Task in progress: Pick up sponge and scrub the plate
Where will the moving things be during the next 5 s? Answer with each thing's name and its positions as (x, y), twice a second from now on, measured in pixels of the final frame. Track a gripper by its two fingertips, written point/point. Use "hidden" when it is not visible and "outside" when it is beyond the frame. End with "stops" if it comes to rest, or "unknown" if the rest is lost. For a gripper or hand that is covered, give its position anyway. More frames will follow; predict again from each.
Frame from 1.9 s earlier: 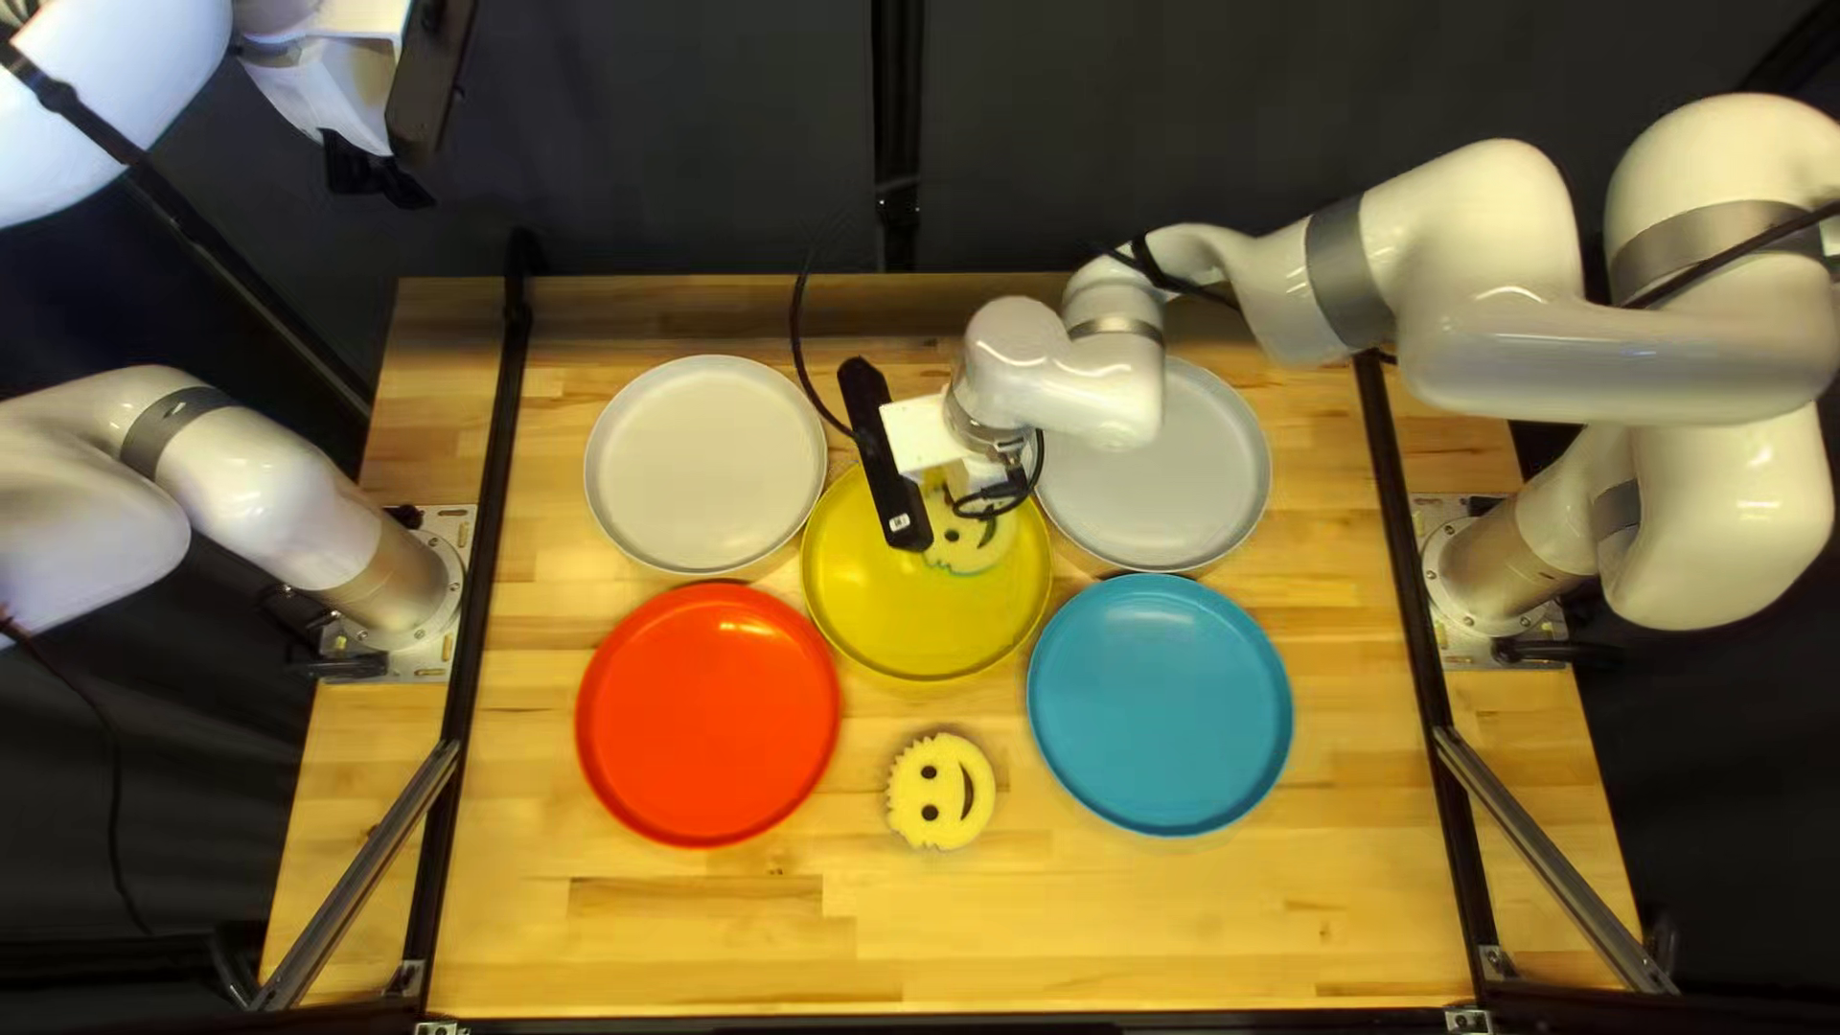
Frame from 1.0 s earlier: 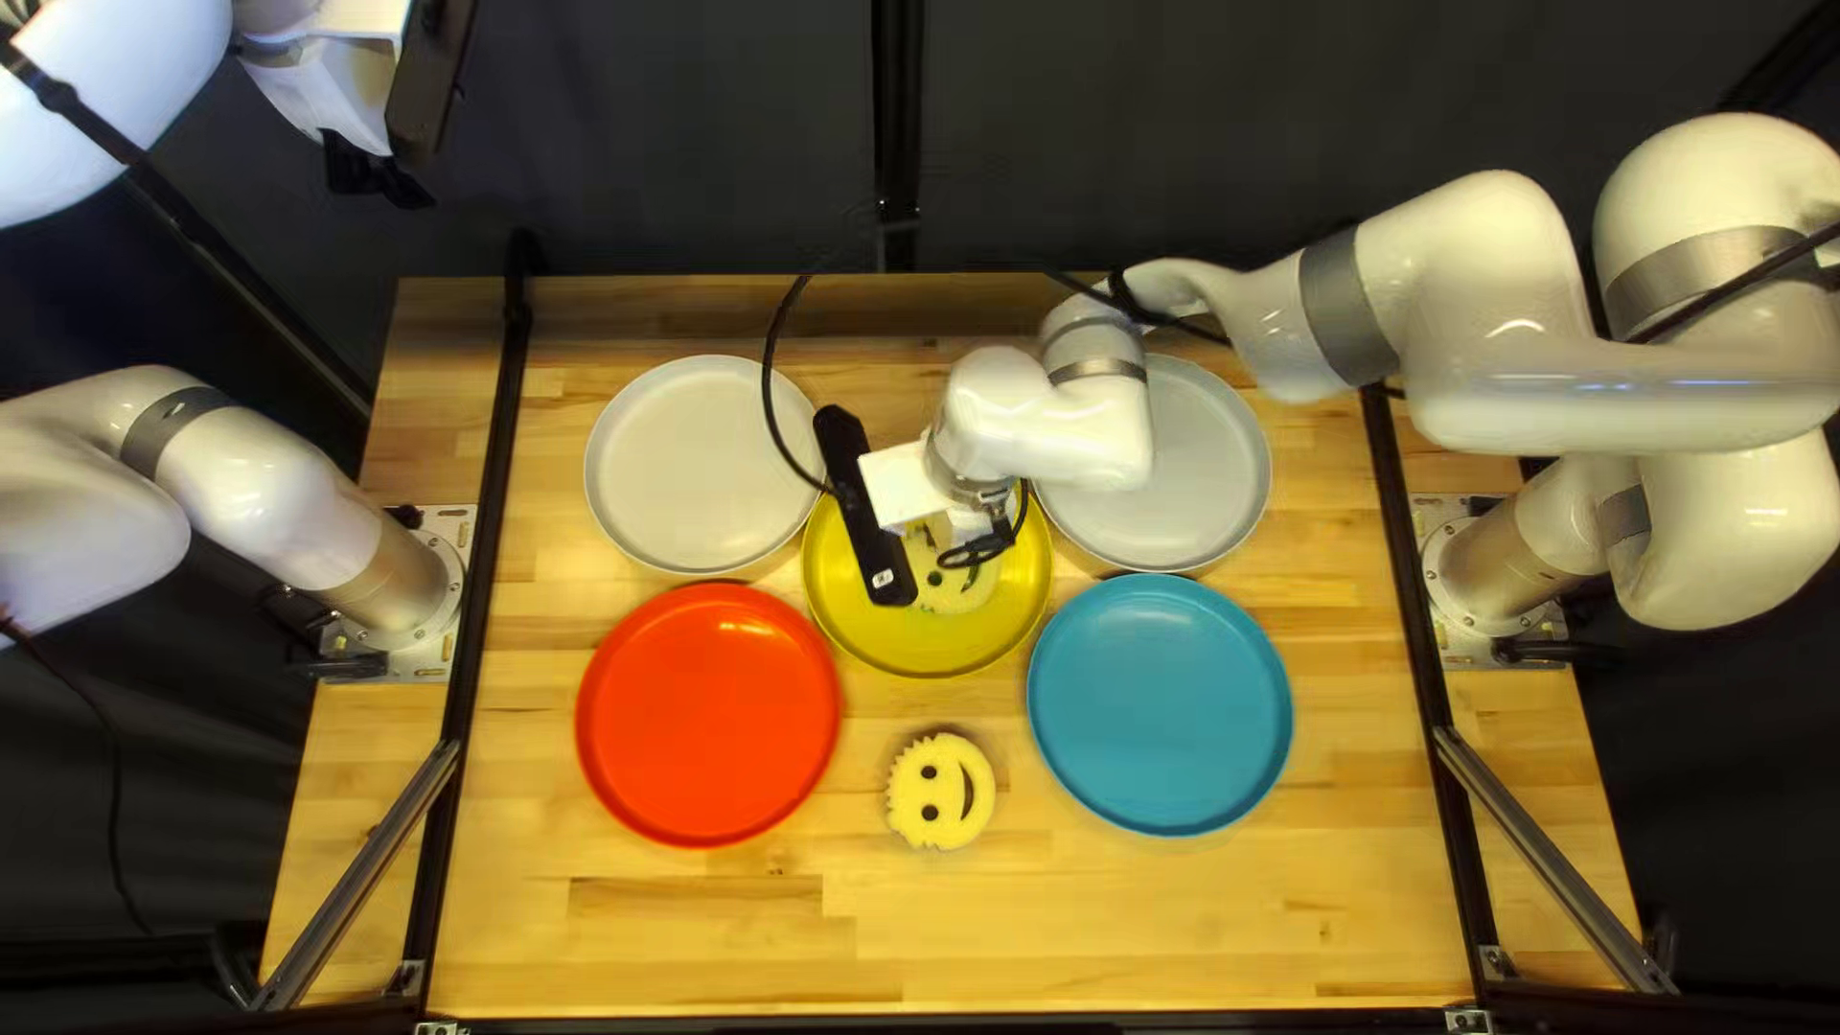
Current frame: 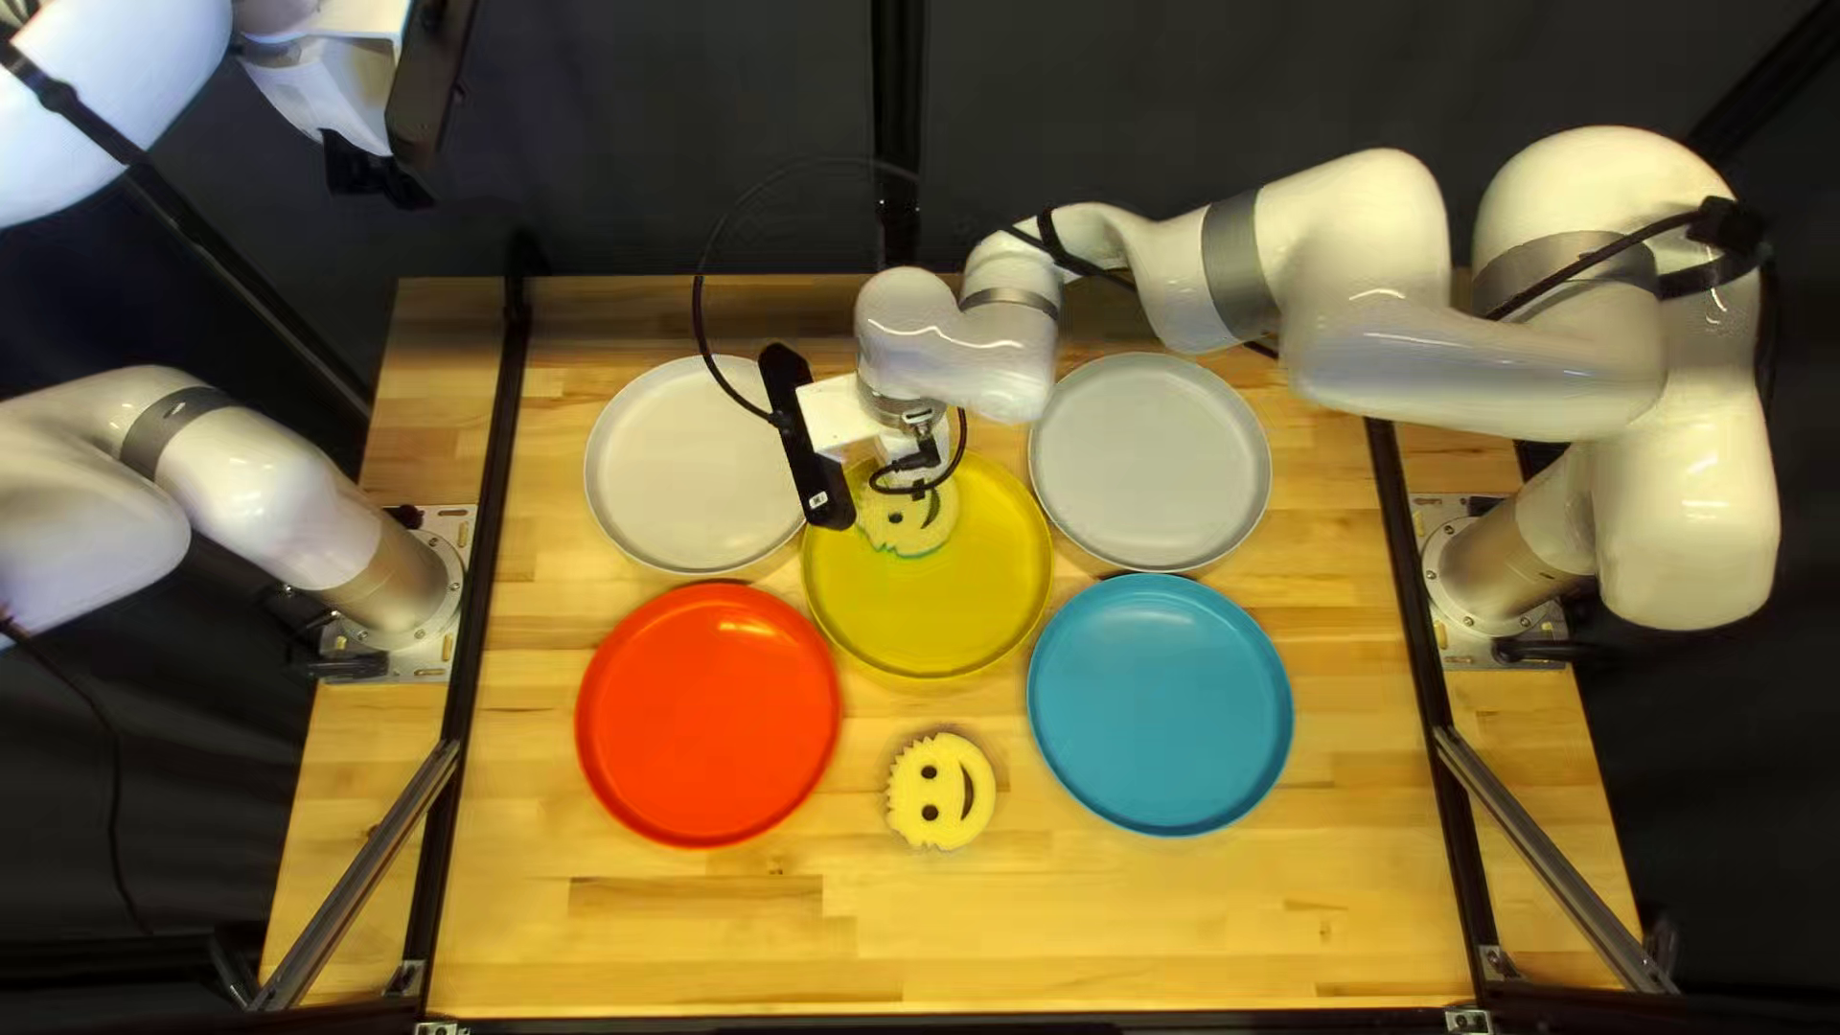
yellow and green smiley sponge: (909, 509) (894, 546) (893, 532) (892, 519) (900, 543) (913, 572) (921, 540) (932, 521) (943, 539) (948, 516) (935, 395)
robot's right gripper: (905, 471)/(905, 471) (893, 512)/(893, 512) (888, 535)/(888, 535) (881, 480)/(881, 480) (893, 501)/(893, 501) (910, 560)/(910, 560) (919, 492)/(919, 492) (928, 476)/(928, 476) (945, 543)/(945, 543) (942, 490)/(942, 490) (937, 351)/(937, 351)

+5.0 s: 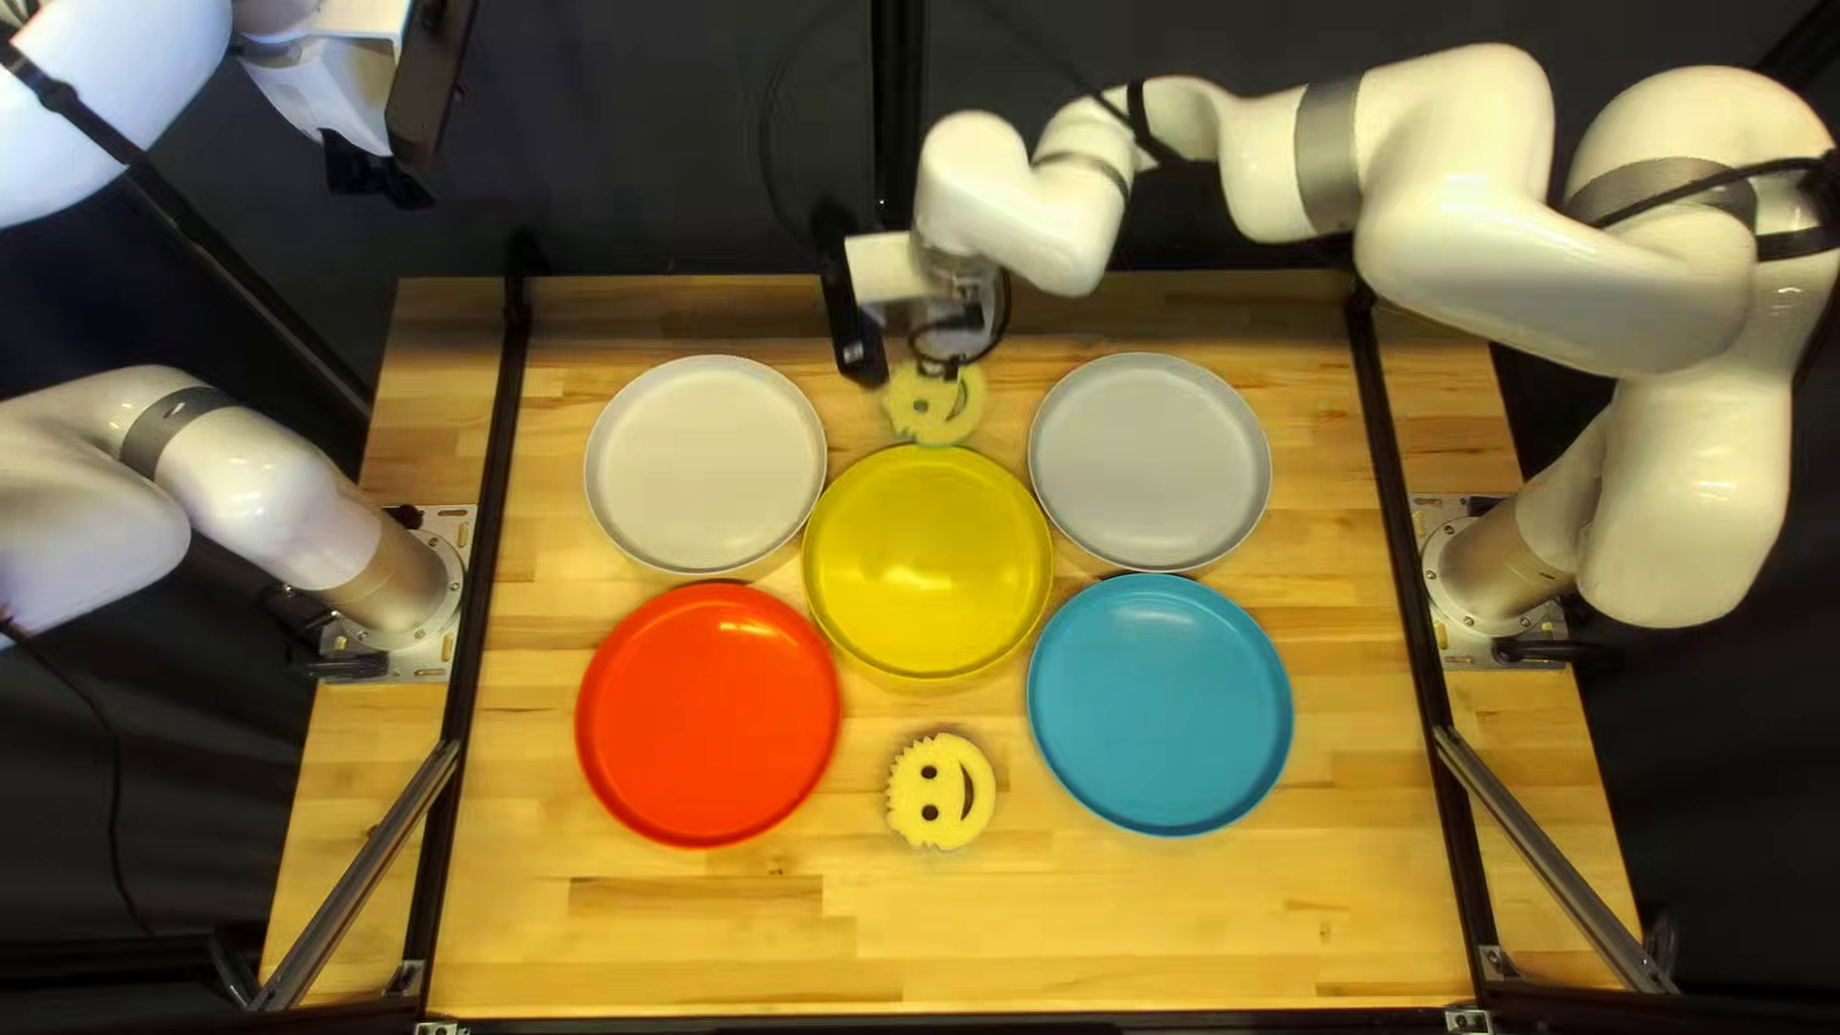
yellow and green smiley sponge: (934, 400) (937, 347) (953, 340) stops
robot's left gripper: (440, 97)/(411, 198) (440, 97)/(411, 198) (440, 97)/(411, 198) (440, 97)/(411, 198) (440, 97)/(411, 198) (440, 97)/(411, 198) (440, 97)/(411, 198) (526, 139)/(499, 238) (703, 304)/(678, 405) (742, 358)/(719, 459) (824, 489)/(800, 595)
robot's right gripper: (938, 355)/(938, 355) (946, 305)/(946, 305) (980, 322)/(985, 249) (1093, 295)/(1103, 218) (1250, 255)/(1259, 173) (1405, 200)/(1406, 112) (1468, 179)/(1469, 91) stops

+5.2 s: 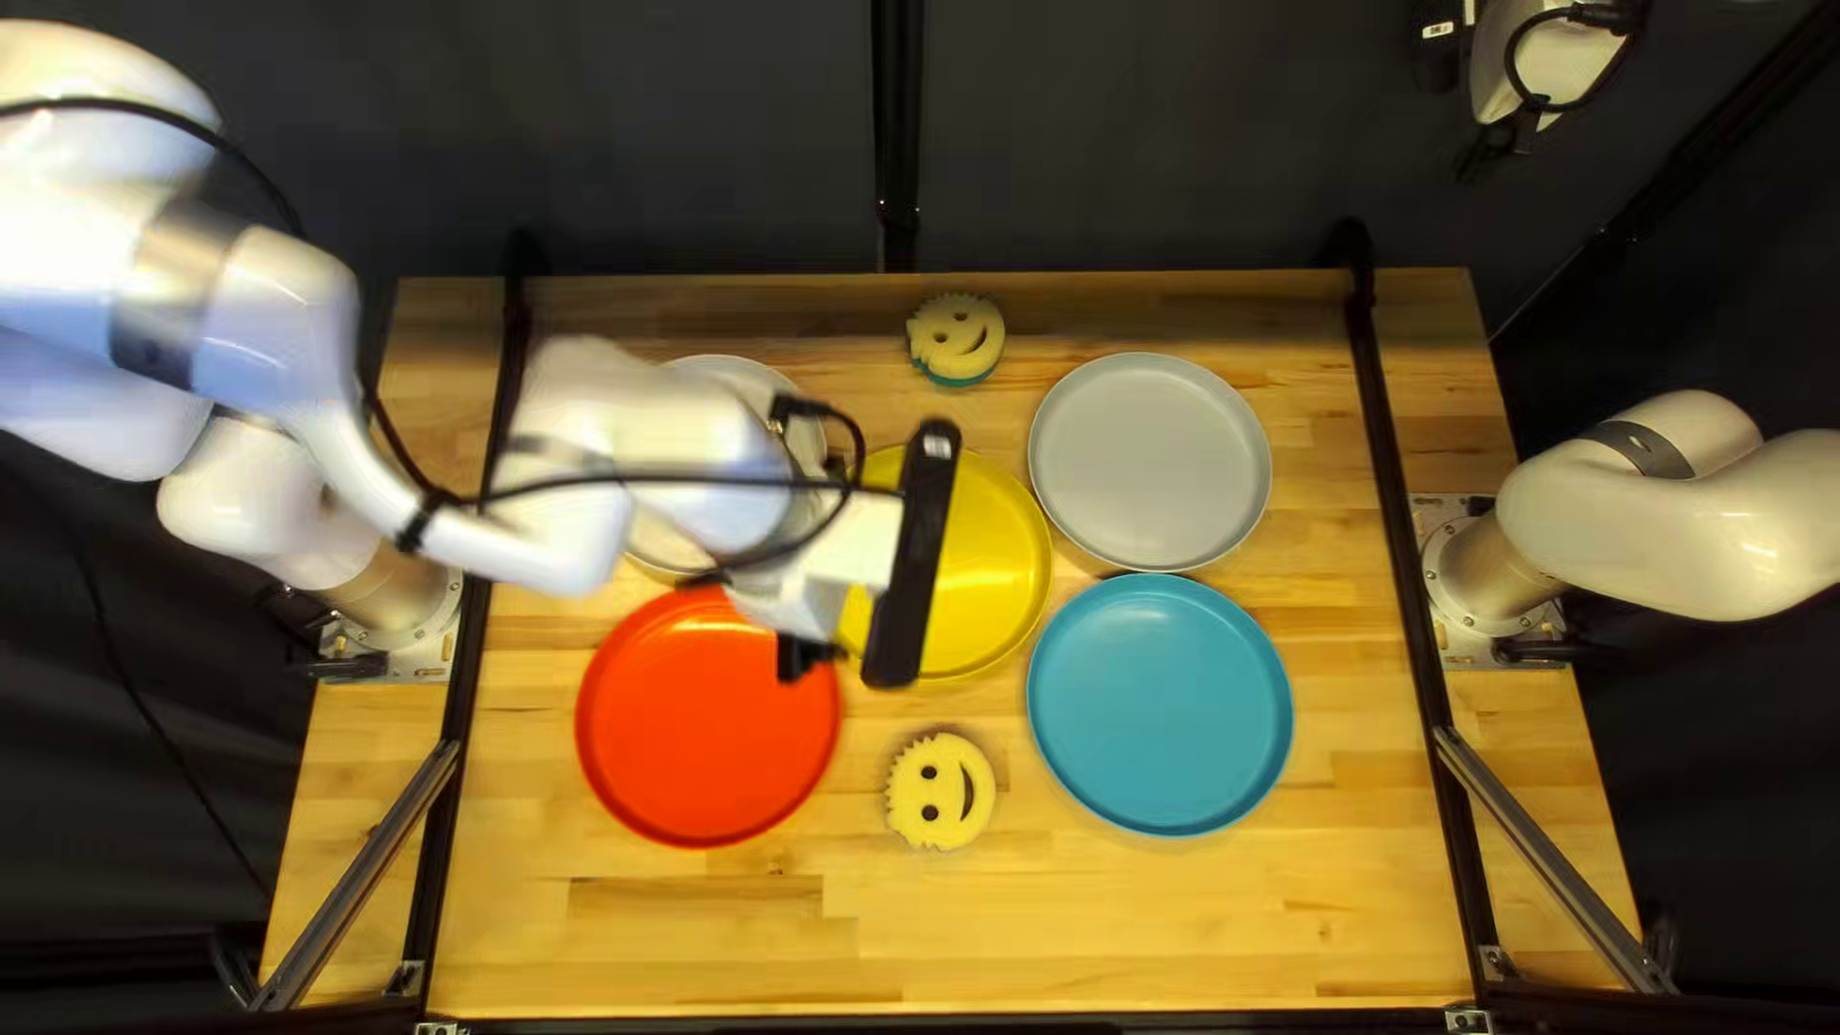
yellow and blue smiley sponge: (937, 791) (937, 791) (937, 791) (937, 791) (937, 791) (936, 794) (916, 796) (867, 789) (805, 783) (759, 771) (748, 734)
robot's left gripper: (851, 543)/(827, 650) (896, 618)/(870, 723) (941, 717)/(907, 825) (932, 762)/(900, 865) (931, 780)/(901, 880) (914, 822)/(914, 822) (906, 819)/(906, 819) (854, 794)/(854, 794) (792, 790)/(792, 790) (737, 820)/(737, 820) (737, 768)/(737, 768)

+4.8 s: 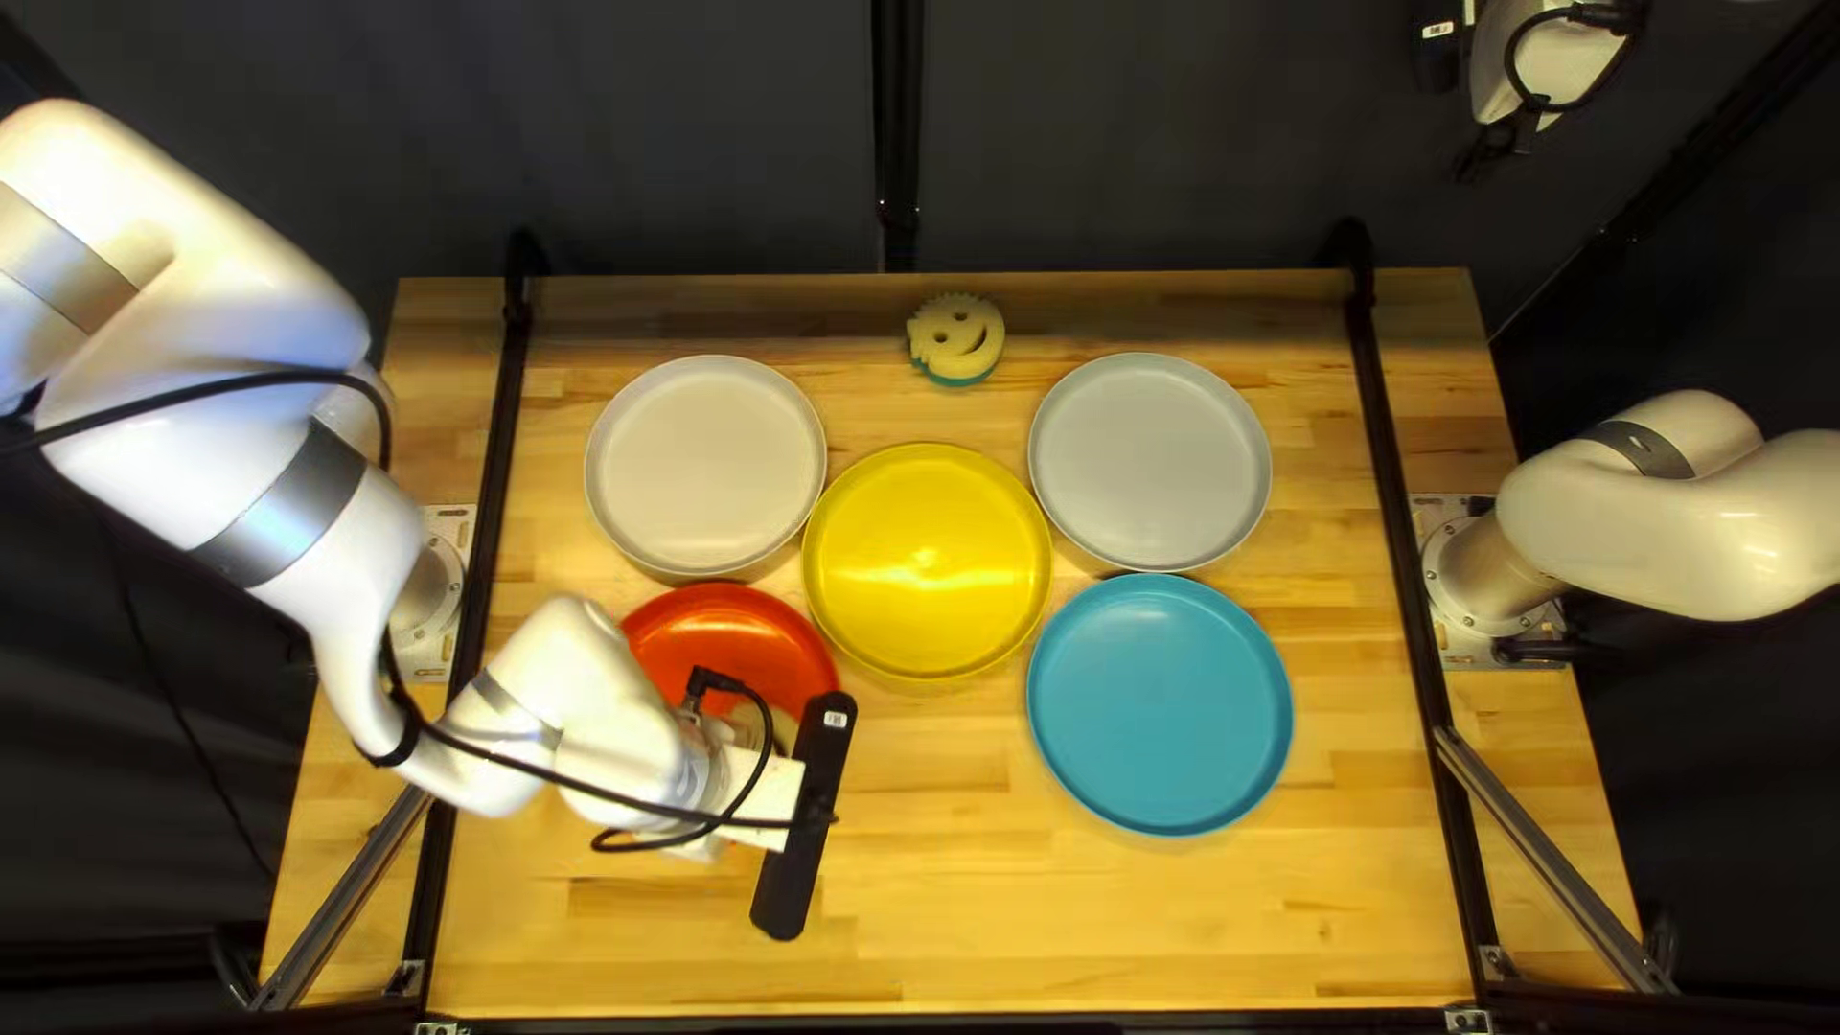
yellow and blue smiley sponge: (747, 756) (751, 689) (760, 698) (757, 746) (746, 763) (738, 758) (729, 738) (723, 703) (716, 719) (703, 707) (690, 704)
robot's left gripper: (732, 791)/(732, 791) (744, 729)/(744, 729) (756, 731)/(756, 731) (743, 787)/(743, 787) (742, 791)/(742, 791) (742, 791)/(742, 791) (722, 768)/(722, 768) (716, 721)/(716, 721) (703, 770)/(703, 770) (682, 793)/(682, 793) (681, 716)/(681, 716)

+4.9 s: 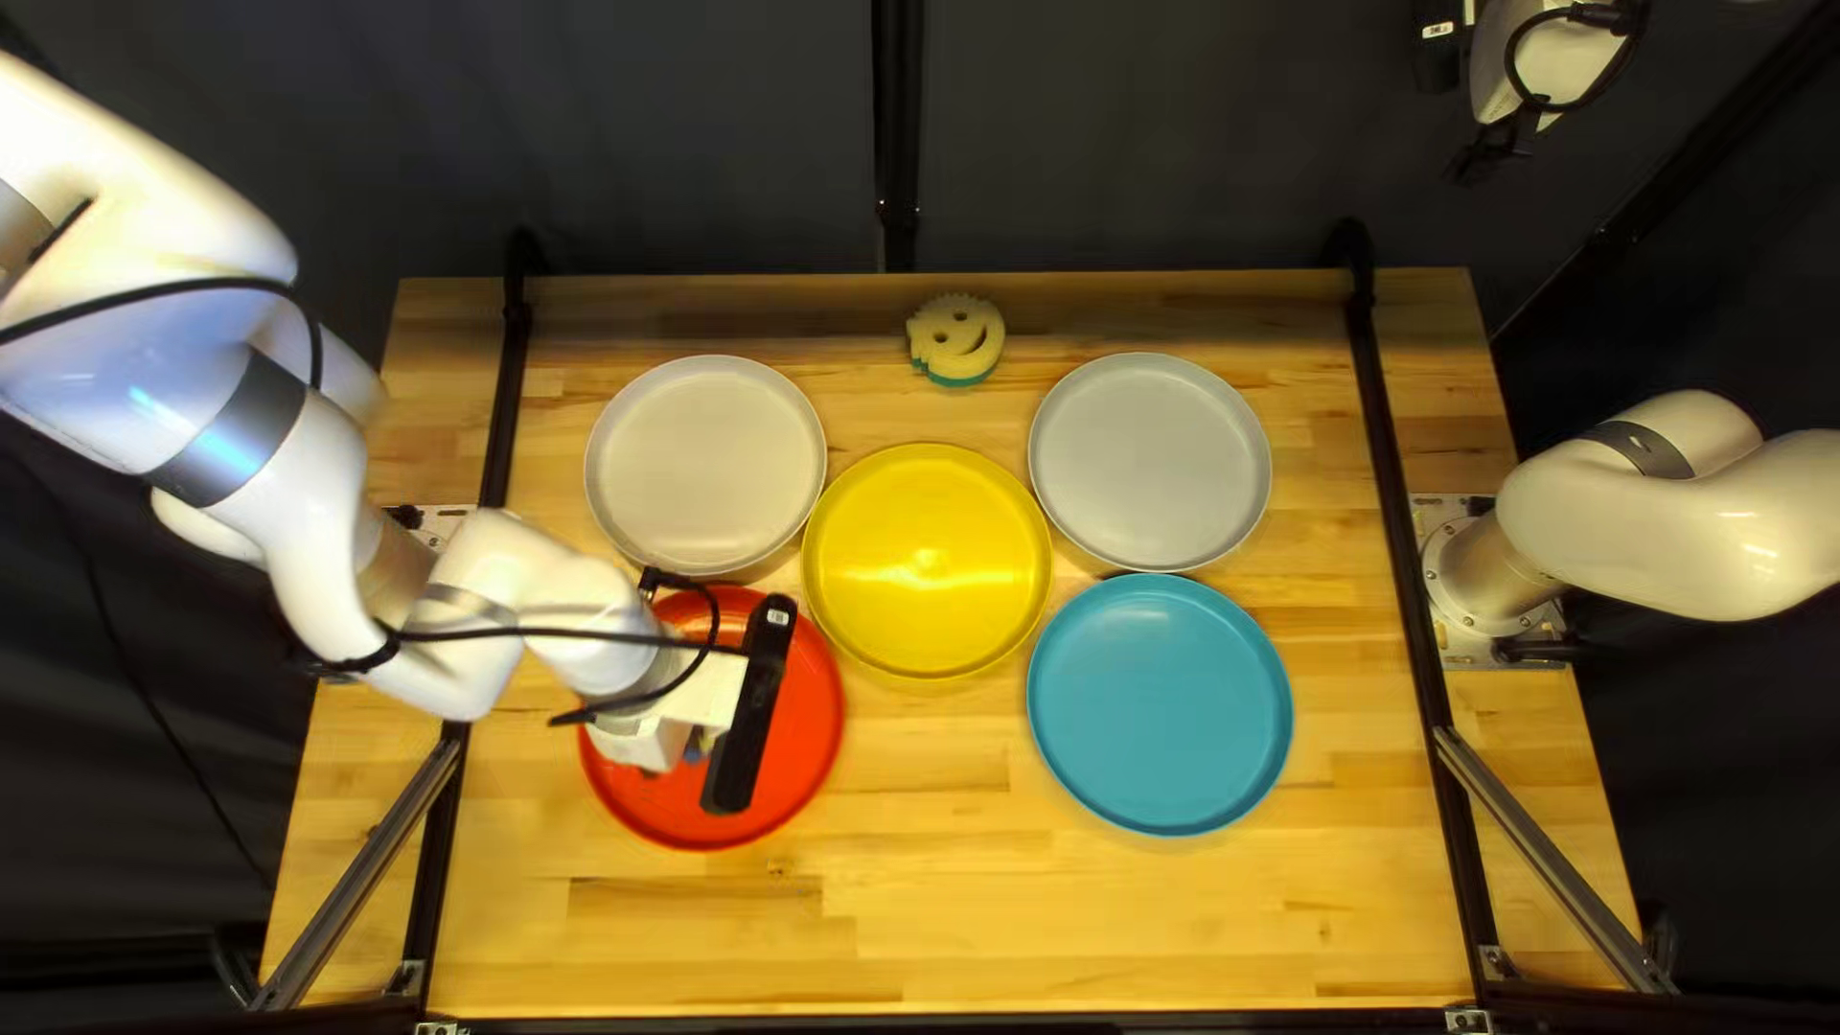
yellow and blue smiley sponge: (693, 699) (679, 723) (669, 748) (662, 698) (669, 709) (689, 765) (686, 671) (682, 583) (686, 557) stops
robot's left gripper: (681, 731)/(681, 731) (671, 738)/(671, 738) (655, 788)/(655, 788) (649, 735)/(649, 735) (652, 738)/(652, 738) (679, 797)/(679, 797) (676, 704)/(676, 704) (672, 603)/(672, 603) (679, 580)/(679, 580) stops

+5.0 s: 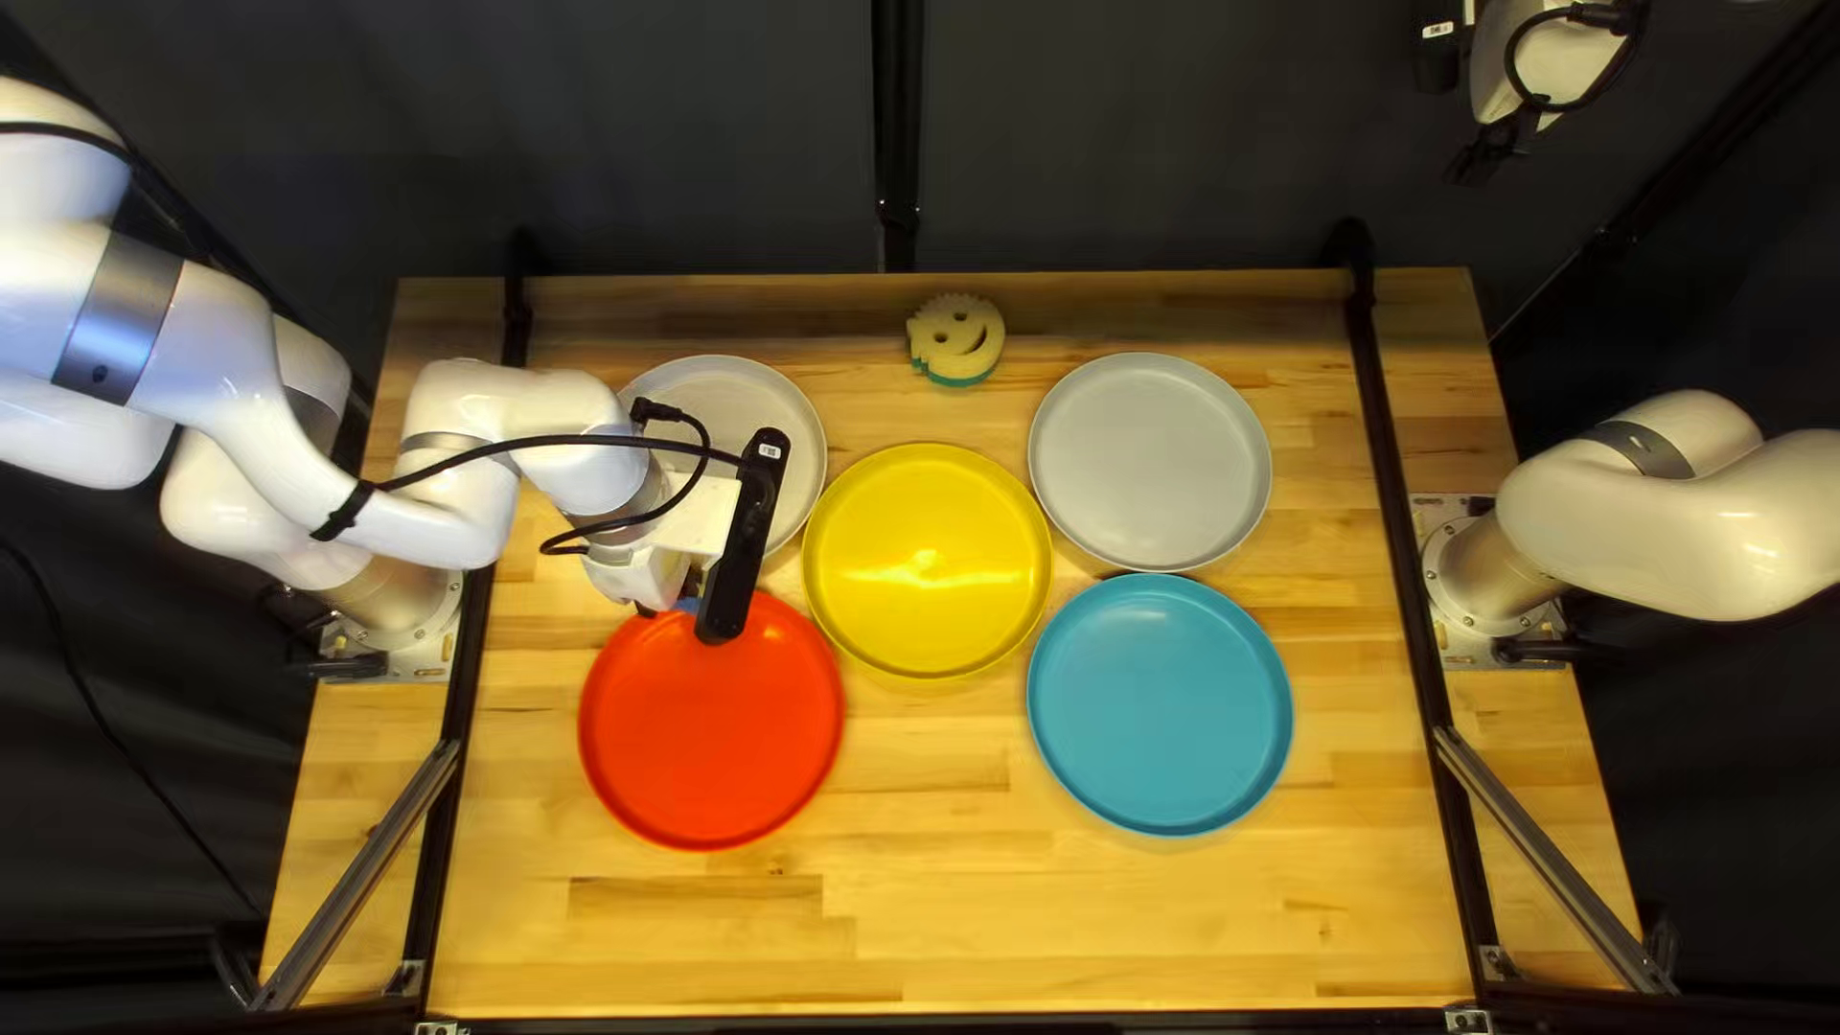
yellow and blue smiley sponge: (690, 558) (698, 525) (722, 483) (733, 445) (721, 466) (696, 457) (675, 442) (650, 478) (665, 449) (688, 441) (682, 493)
robot's left gripper: (680, 583)/(680, 583) (683, 552)/(683, 552) (707, 508)/(707, 508) (724, 454)/(724, 454) (717, 495)/(717, 495) (690, 476)/(690, 476) (668, 467)/(668, 467) (642, 506)/(642, 506) (653, 473)/(653, 473) (685, 452)/(685, 452) (680, 515)/(680, 515)

